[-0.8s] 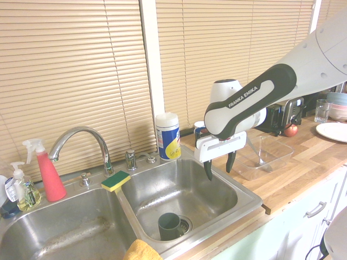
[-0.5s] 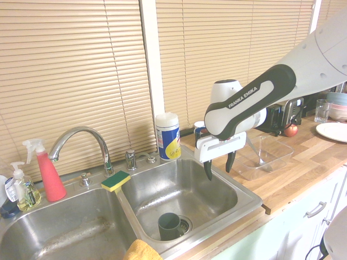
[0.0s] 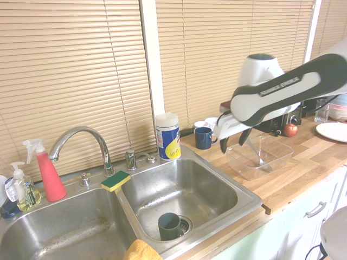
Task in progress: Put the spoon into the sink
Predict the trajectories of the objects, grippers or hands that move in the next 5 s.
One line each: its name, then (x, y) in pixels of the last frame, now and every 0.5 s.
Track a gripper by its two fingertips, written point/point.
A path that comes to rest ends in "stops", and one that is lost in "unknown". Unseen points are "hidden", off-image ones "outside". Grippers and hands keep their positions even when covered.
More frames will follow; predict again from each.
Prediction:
metal spoon: (259, 155) (259, 155) (259, 155) (259, 155) (259, 156) (259, 156) (258, 156) (255, 148) (238, 142) (208, 159) (189, 184)
robot gripper: (224, 153)/(241, 145) (238, 148)/(255, 141) (248, 147)/(264, 143) (249, 154)/(265, 151) (252, 158)/(263, 156) (256, 161)/(261, 160) (256, 161)/(259, 160) (253, 153)/(256, 152) (237, 147)/(240, 145) (208, 163)/(210, 161) (189, 188)/(192, 186)

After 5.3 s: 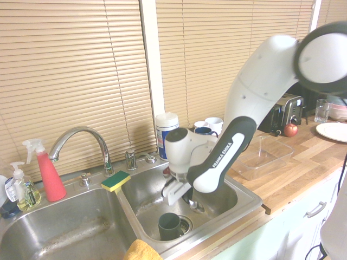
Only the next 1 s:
metal spoon: (186, 197) (192, 209) hidden
robot gripper: (187, 202)/(189, 200) (193, 215)/(196, 212) (200, 224)/(203, 221)

